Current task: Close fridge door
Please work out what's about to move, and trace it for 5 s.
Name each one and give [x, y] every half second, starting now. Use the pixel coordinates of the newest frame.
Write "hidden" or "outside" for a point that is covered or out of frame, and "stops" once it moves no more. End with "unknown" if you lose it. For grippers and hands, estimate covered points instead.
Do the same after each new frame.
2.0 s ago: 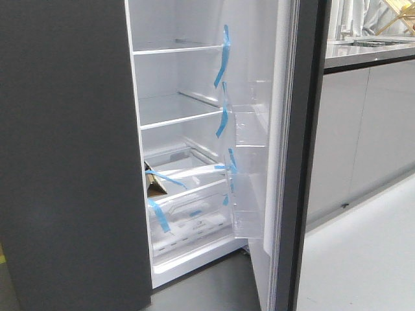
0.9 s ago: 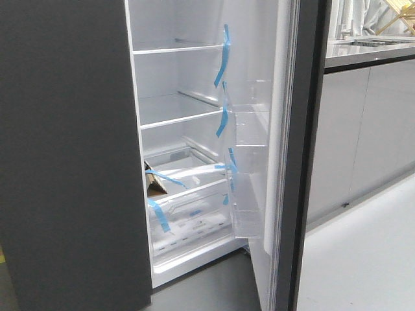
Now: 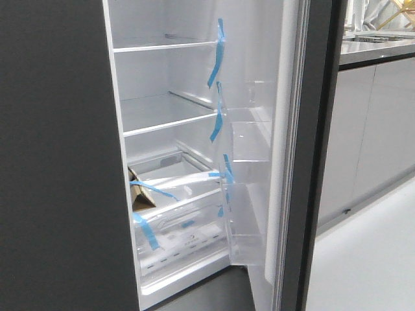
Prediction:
dark gray fridge door: [283, 148] [283, 150] [296, 152] [310, 152] [322, 154] stops

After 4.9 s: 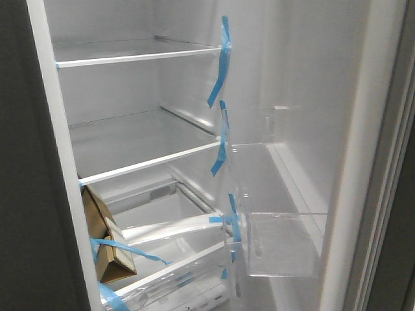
dark gray fridge door: [324, 155] [320, 155] [280, 155] [230, 154] [222, 153] [202, 152] [183, 151] [175, 151] [172, 150] stops

